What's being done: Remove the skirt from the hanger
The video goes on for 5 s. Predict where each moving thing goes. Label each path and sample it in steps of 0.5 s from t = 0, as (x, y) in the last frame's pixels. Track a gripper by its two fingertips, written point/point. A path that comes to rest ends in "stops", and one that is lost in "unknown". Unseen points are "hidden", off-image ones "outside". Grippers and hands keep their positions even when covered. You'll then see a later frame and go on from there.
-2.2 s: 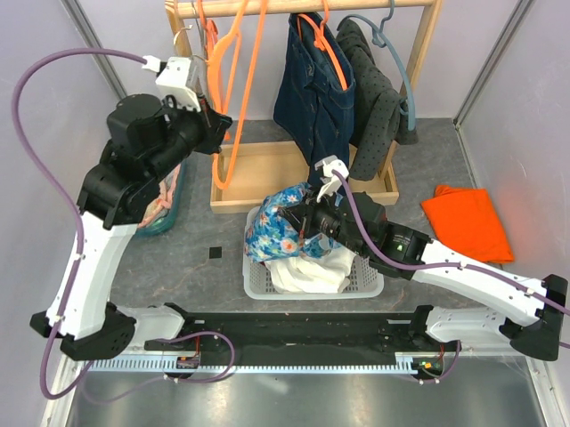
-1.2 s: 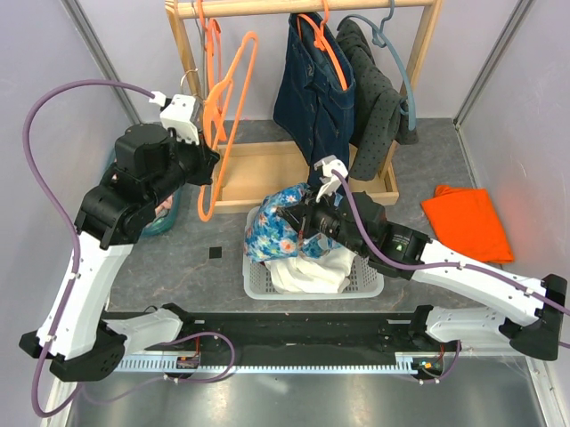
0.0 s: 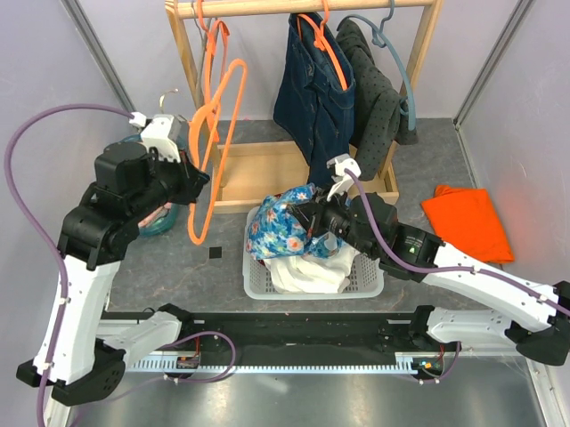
light orange hanger with metal hook: (213, 148) (201, 130) (214, 117) (236, 97) (228, 82) (229, 73) (233, 76) (237, 79) (244, 79) stops
blue floral skirt: (291, 225) (297, 224) (296, 223) (290, 223) (291, 226) (291, 234) (296, 235) (301, 235) (312, 244) (308, 257) (304, 259)
robot's left gripper: (206, 176)/(207, 176) (191, 152)/(192, 152) (201, 152)/(201, 152) (228, 123)/(228, 123) (227, 98)/(228, 98) (231, 83)/(231, 83) (232, 79)/(233, 79) (217, 83)/(253, 96) (221, 81)/(259, 100) (234, 99)/(269, 119) (251, 103)/(282, 128)
robot's right gripper: (290, 207)/(290, 207) (299, 203)/(299, 203) (300, 200)/(300, 200) (294, 208)/(294, 208) (296, 211)/(296, 211) (293, 225)/(293, 225) (297, 229)/(297, 229) (305, 241)/(305, 241) (330, 238)/(330, 238) (304, 243)/(304, 243) (311, 271)/(311, 271)

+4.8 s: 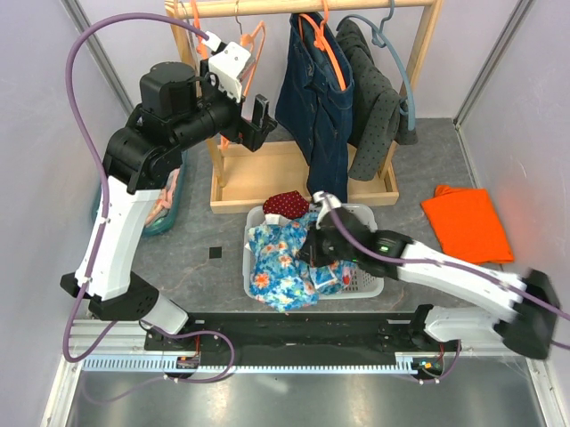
blue floral skirt: (297, 262) (310, 257) (316, 258) stops
dark blue denim skirt: (317, 100) (317, 100) (317, 100) (317, 100) (320, 101) (317, 100) (315, 98) (314, 98) (312, 101) (306, 101) (293, 104)
orange plastic hanger: (322, 48) (322, 48) (322, 48) (322, 48) (324, 48) (322, 49) (319, 50) (316, 50) (310, 51) (304, 51) (291, 54)
robot's left gripper: (243, 100)/(276, 123) (254, 106)/(284, 130) (275, 73)/(308, 91) (306, 57)/(341, 68) (320, 57)/(356, 66) (315, 68)/(336, 75) (301, 63)/(326, 71) (283, 50)/(316, 60) (305, 58)/(306, 59) (304, 55)/(306, 56) (290, 61)/(292, 62)
robot's right gripper: (299, 256)/(299, 256) (302, 271)/(319, 271) (308, 253)/(340, 250) (310, 241)/(339, 230) (305, 232)/(332, 220) (312, 229)/(338, 218) (312, 232)/(339, 222) stops

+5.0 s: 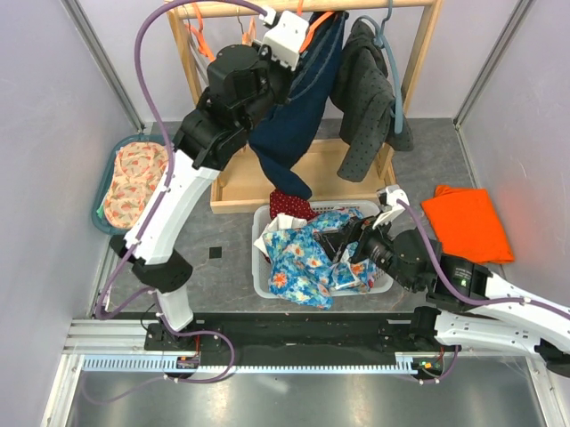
dark blue denim skirt: (294, 103) (276, 128) (292, 177) (279, 186) (274, 192) (270, 200) (269, 199) (270, 196) (300, 203) (330, 232) (311, 251)
orange plastic hanger: (292, 53) (252, 74) (256, 109) (266, 125) (262, 129) (255, 145) (252, 153) (251, 160) (256, 167) (205, 159) (230, 102)
blue-gray plastic hanger: (385, 64) (388, 60) (385, 57) (384, 61) (382, 65) (377, 65) (373, 65) (368, 64) stops
robot's left gripper: (290, 61)/(292, 62) (237, 93)/(240, 95) (237, 125)/(239, 128) (251, 139)/(253, 141) (246, 142)/(248, 145) (239, 156)/(240, 159) (240, 160)/(242, 163) (249, 161)/(251, 164) (248, 163)/(249, 166) (174, 176)/(176, 179) (210, 99)/(212, 100)
robot's right gripper: (315, 234)/(340, 226) (394, 163)/(415, 159) (359, 101)/(392, 95) (349, 102)/(390, 97) (319, 106)/(362, 100) (330, 100)/(371, 98) (332, 110)/(334, 110) (285, 100)/(287, 100) (315, 118)/(317, 117) (385, 145)/(387, 145) (303, 221)/(304, 221)

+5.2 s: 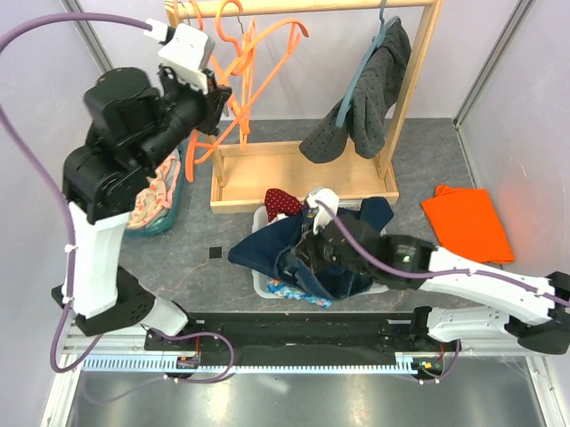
orange plastic hanger: (242, 87) (257, 79) (272, 70) (276, 67) (277, 69) (277, 69) stops
blue-gray plastic hanger: (364, 64) (364, 64) (364, 64) (364, 64) (364, 64) (364, 64) (364, 64) (364, 64) (369, 65) (380, 66) (382, 61)
robot's left gripper: (226, 87)/(229, 89) (256, 75)/(259, 76) (283, 64)/(286, 65) (275, 61)/(277, 62) (260, 70)/(287, 79) (221, 59)/(267, 75) (180, 72)/(230, 89) (194, 89)/(239, 109) (194, 92)/(239, 113) (198, 95)/(242, 116) (199, 98)/(243, 119)
robot's right gripper: (294, 251)/(295, 250) (297, 274)/(298, 274) (305, 274)/(306, 274) (314, 270)/(315, 270) (312, 263)/(319, 264) (309, 200)/(336, 199) (375, 87)/(406, 97) (362, 63)/(387, 73) (354, 59)/(370, 66) (388, 68)/(398, 71) (379, 59)/(407, 66)

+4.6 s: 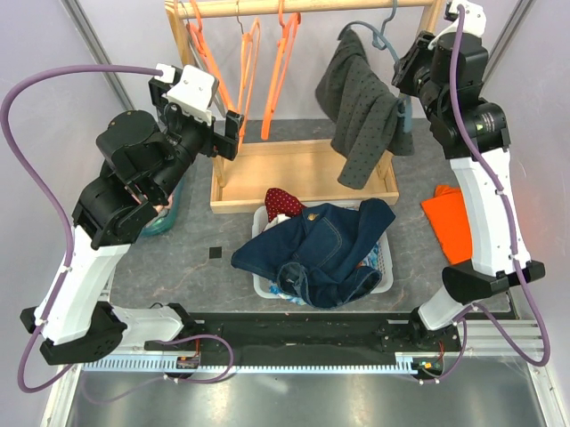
gray dotted skirt: (363, 109) (359, 90) (370, 92) (360, 91) (352, 124) (352, 174) (351, 192) (343, 177) (258, 186) (292, 193) (337, 209)
blue-gray plastic hanger: (383, 66) (382, 60) (385, 60) (377, 58) (378, 88) (380, 132) (380, 147) (385, 149) (393, 156) (405, 150) (405, 135)
robot's left gripper: (198, 96)/(242, 116) (199, 98)/(243, 119) (198, 100)/(242, 120) (199, 100)/(242, 121) (225, 104)/(263, 133) (262, 118)/(292, 148) (287, 123)/(312, 153) (304, 140)/(304, 140) (235, 117)/(235, 118) (303, 124)/(303, 124) (312, 238)/(312, 238)
robot's right gripper: (398, 64)/(409, 67) (373, 64)/(399, 69) (384, 53)/(385, 53) (369, 46)/(371, 46) (375, 83)/(376, 83) (387, 148)/(388, 148) (393, 159)/(393, 158) (393, 158)/(394, 158) (390, 159)/(392, 159) (406, 148)/(408, 148) (418, 134)/(420, 134)

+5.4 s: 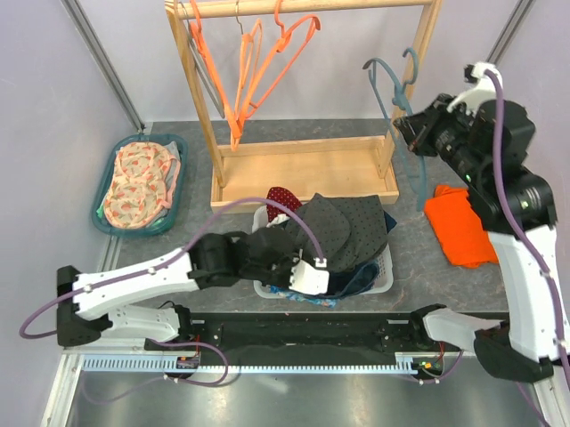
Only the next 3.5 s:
gray dotted skirt: (337, 230) (335, 227) (333, 224) (332, 225) (330, 225) (327, 225) stops
blue-gray plastic hanger: (399, 125) (382, 91) (369, 58) (368, 56) (365, 58) (367, 59) (363, 62) (359, 62)
robot's left gripper: (295, 268)/(294, 268) (290, 236)/(290, 267) (280, 237)/(284, 269) (280, 219)/(289, 252) (286, 200)/(297, 235) (292, 196)/(301, 234) (241, 135)/(269, 176) (191, 166)/(225, 193)
robot's right gripper: (400, 121)/(402, 121) (384, 79)/(385, 79) (367, 58)/(369, 58) (364, 52)/(365, 52) (363, 58)/(365, 59) (353, 69)/(382, 78) (388, 114)/(422, 121) (400, 163)/(436, 163)

